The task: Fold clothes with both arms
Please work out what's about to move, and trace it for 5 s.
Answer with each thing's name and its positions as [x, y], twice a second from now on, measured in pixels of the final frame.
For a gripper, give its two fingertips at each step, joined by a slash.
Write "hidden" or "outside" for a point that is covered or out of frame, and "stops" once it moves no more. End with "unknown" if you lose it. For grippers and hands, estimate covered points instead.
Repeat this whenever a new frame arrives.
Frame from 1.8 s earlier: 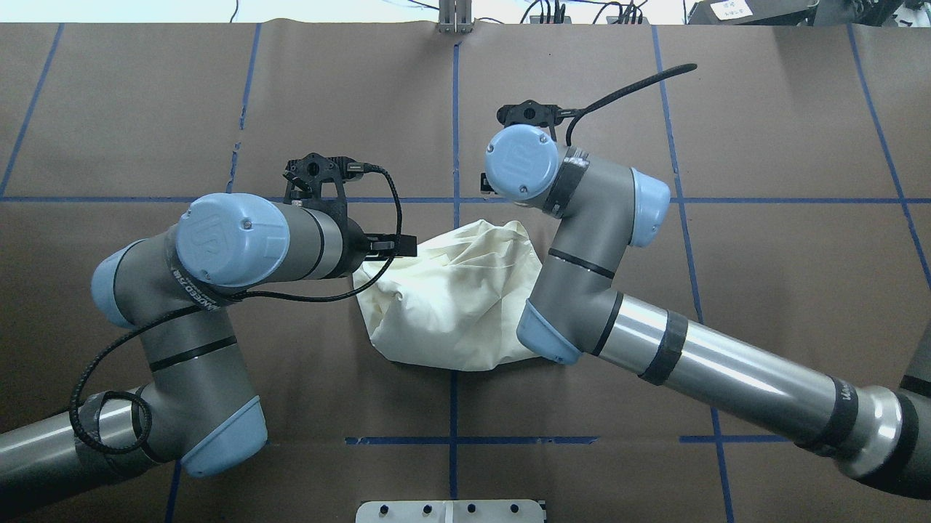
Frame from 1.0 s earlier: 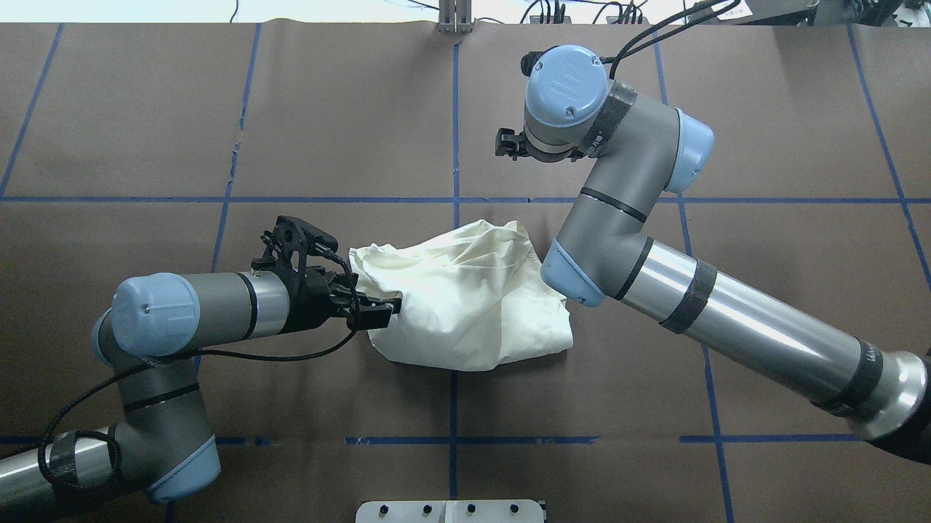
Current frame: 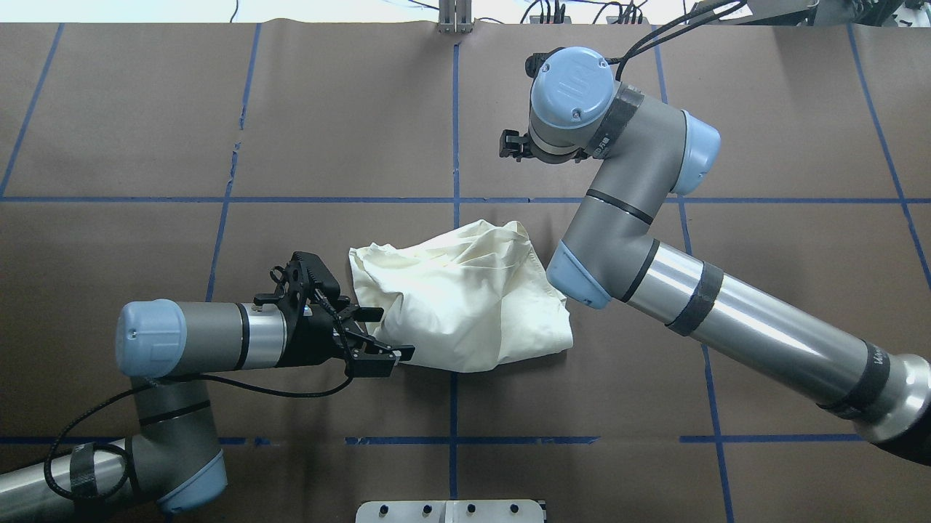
robot's left gripper: [384, 315]/[411, 351] [392, 310]/[420, 346] [390, 303]/[420, 337] [399, 326]/[429, 361] [396, 346]/[421, 384] [394, 372]/[410, 413] [387, 383]/[402, 419] [354, 369]/[373, 401] [393, 334]/[427, 341] [425, 319]/[462, 308] [422, 342]/[459, 332]
robot's right gripper: [520, 157]/[574, 158] [527, 160]/[580, 161] [527, 160]/[580, 161] [527, 160]/[581, 161] [528, 160]/[582, 161] [529, 158]/[583, 159] [529, 157]/[582, 158] [528, 157]/[581, 158] [536, 148]/[590, 147] [565, 143]/[618, 139] [569, 143]/[622, 139]

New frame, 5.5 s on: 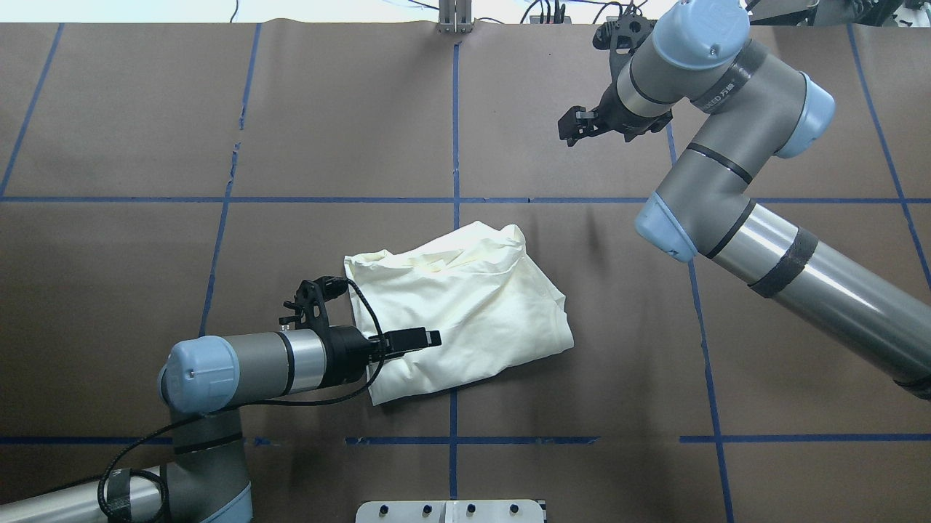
robot's left gripper: [396, 349]/[432, 340] [394, 332]/[430, 322] [384, 298]/[422, 290] [380, 290]/[419, 282] [366, 271]/[404, 263] [348, 246]/[387, 239] [309, 205]/[350, 202] [238, 159]/[291, 171] [38, 85]/[97, 120] outside outside
robot's right gripper: [571, 142]/[623, 138] [572, 141]/[624, 137] [572, 141]/[624, 137] [575, 143]/[627, 139] [575, 143]/[627, 139] [575, 144]/[627, 140] [587, 141]/[640, 137] [661, 120]/[715, 108] [870, 86]/[924, 63] outside outside

